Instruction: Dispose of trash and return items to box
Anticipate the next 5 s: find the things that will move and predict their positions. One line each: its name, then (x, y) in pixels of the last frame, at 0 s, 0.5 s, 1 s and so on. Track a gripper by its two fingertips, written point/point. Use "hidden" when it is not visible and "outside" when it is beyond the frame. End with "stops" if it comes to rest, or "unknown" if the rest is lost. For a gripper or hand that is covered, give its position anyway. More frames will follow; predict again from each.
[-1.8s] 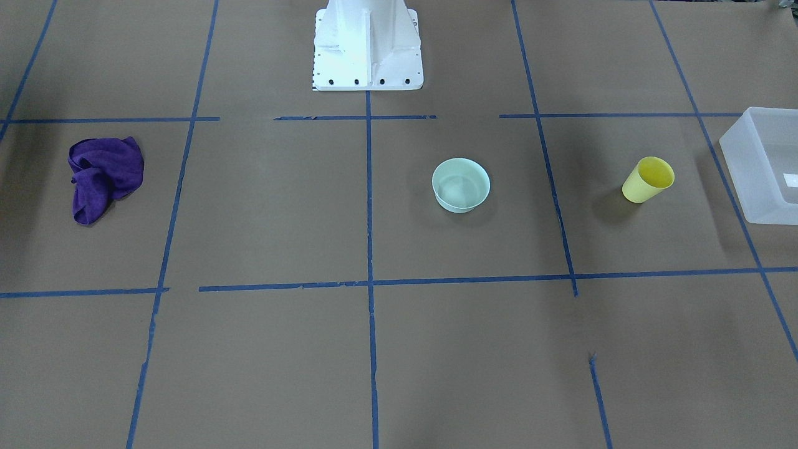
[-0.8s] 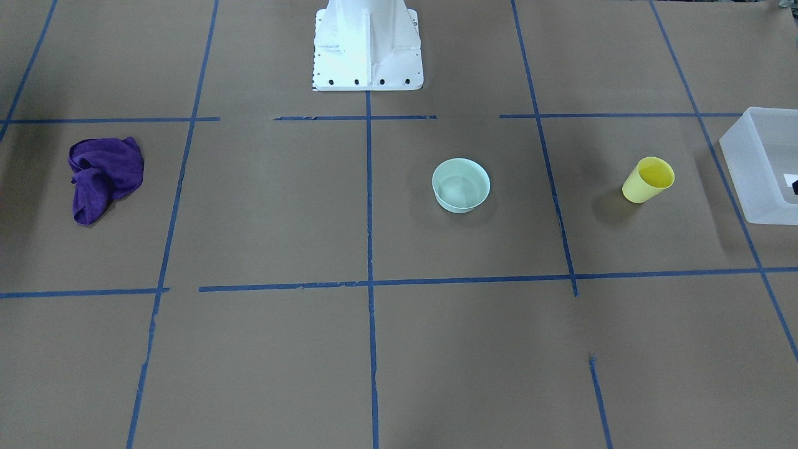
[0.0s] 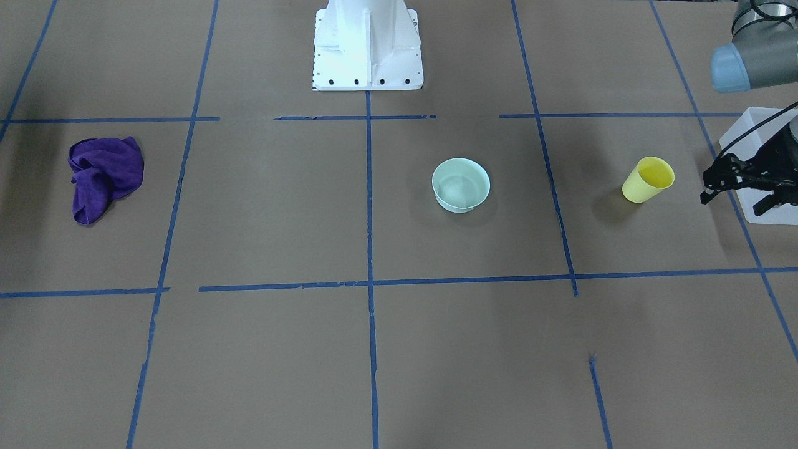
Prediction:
yellow cup: (648, 180) (648, 180) (648, 180) (648, 180) (648, 180) (648, 180) (647, 177) (651, 165) (707, 164) hidden hidden
robot's left gripper: (754, 212)/(705, 201) (724, 198)/(679, 190) (705, 179)/(663, 170) (699, 177)/(657, 168) (692, 191)/(655, 184) (687, 190)/(657, 184) (674, 188)/(657, 184) (667, 168)/(665, 167) (720, 166)/(719, 166) outside outside
robot's right gripper: outside outside outside outside outside outside outside outside outside (39, 195)/outside (82, 177)/(38, 184)

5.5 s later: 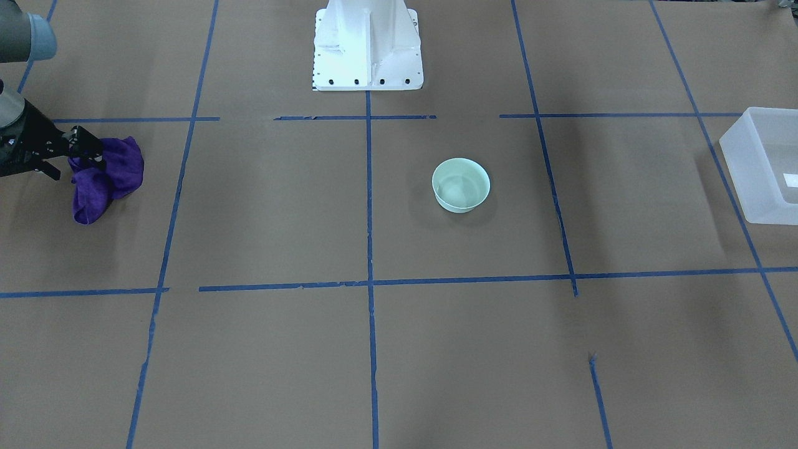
purple cloth: (105, 175) (106, 170) (107, 166) (90, 159) (55, 152) (30, 145) (14, 140) (11, 141) (7, 143) (5, 143) hidden
robot's left gripper: outside outside outside outside outside outside outside outside/(796, 165) outside/(793, 158) outside outside/(777, 142)
robot's right gripper: (106, 169)/(64, 178) (109, 163)/(74, 170) (98, 161)/(95, 161) (81, 139)/(78, 139) (49, 131)/(46, 131) (7, 126)/(5, 127) outside outside outside outside outside

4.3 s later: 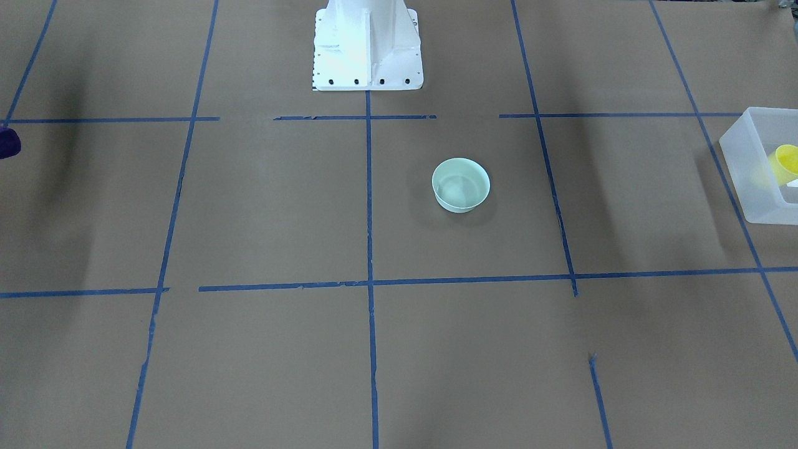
pale green bowl: (461, 185) (461, 185) (461, 185) (461, 185) (461, 185) (461, 185) (461, 185) (460, 183) (459, 181) (509, 182) (620, 188)
robot's left gripper: outside outside (749, 161)/(702, 151) (653, 168)/(614, 158) (601, 173)/(564, 164) (549, 182)/(513, 175) (508, 183)/(471, 181) (498, 184)/(465, 184) (486, 187)/(481, 187) (494, 175)/(493, 175) (585, 183)/(584, 183)

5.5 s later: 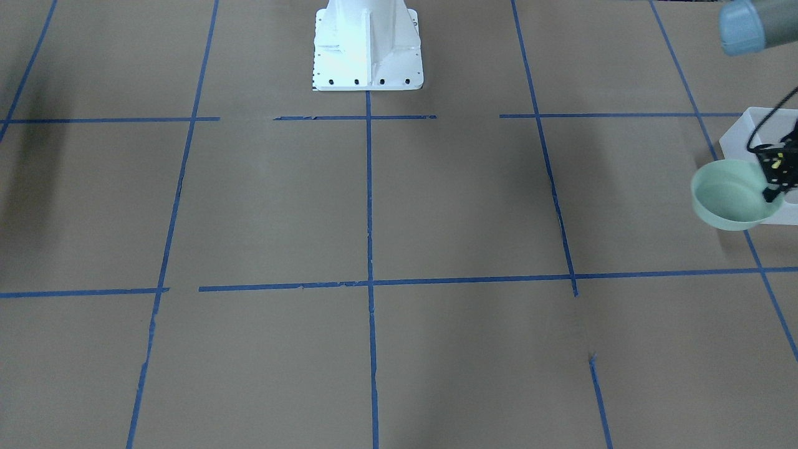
robot's left gripper: (768, 199)/(766, 199) outside outside outside outside outside outside outside outside outside outside

